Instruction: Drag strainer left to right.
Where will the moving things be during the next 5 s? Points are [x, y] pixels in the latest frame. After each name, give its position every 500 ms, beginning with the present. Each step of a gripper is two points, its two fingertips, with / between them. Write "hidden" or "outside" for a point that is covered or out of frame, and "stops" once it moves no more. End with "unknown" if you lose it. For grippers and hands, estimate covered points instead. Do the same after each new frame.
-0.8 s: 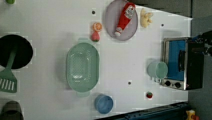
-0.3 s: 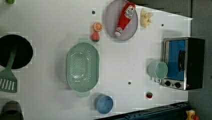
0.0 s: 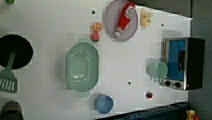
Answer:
green oval strainer: [83, 67] [83, 67] [83, 67] [85, 68] [89, 67] [96, 64] [110, 64] [125, 64] [136, 62] [143, 62] [143, 62]
black robot gripper: outside [112, 72]/[122, 88] [96, 68]/[104, 85] [86, 63]/[90, 79] [91, 60]/[93, 74] [99, 57]/[101, 72] [111, 57]/[112, 72] [126, 58]/[126, 72] [138, 56]/[138, 70] [144, 57]/[145, 70] [154, 56]/[159, 69]

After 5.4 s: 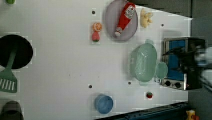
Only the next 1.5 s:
black robot gripper: [163, 55]/[171, 69] [206, 55]/[211, 70] [204, 60]/[211, 72] [198, 63]/[209, 74]

